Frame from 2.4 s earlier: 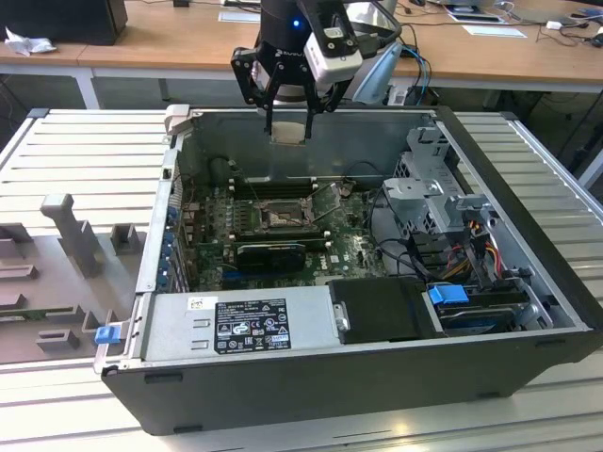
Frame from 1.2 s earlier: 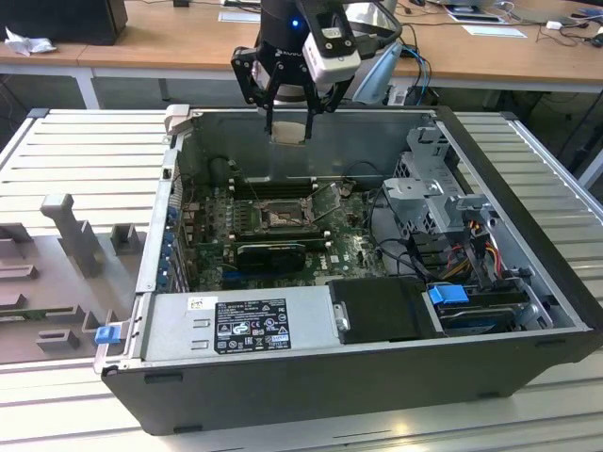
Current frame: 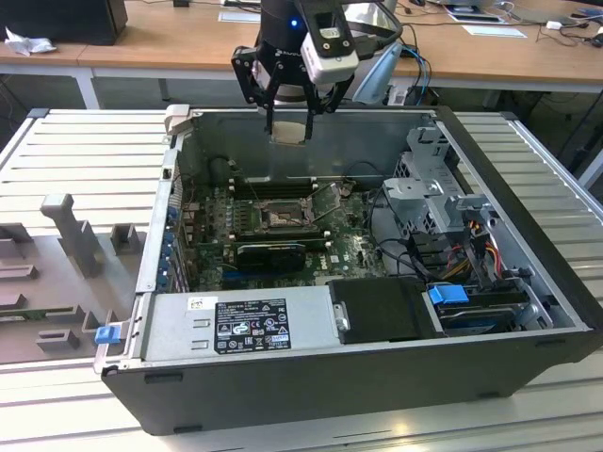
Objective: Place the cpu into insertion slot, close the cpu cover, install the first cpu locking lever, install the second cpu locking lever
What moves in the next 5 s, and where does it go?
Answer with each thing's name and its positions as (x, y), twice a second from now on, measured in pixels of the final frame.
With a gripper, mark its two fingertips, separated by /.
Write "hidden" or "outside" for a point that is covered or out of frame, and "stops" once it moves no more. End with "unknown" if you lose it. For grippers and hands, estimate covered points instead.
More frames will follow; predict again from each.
gripper: (305, 136)/(273, 132) (305, 136)/(273, 132) (306, 137)/(273, 132) (306, 137)/(274, 132) (306, 138)/(275, 132) (306, 142)/(275, 135) (306, 147)/(275, 140) stops

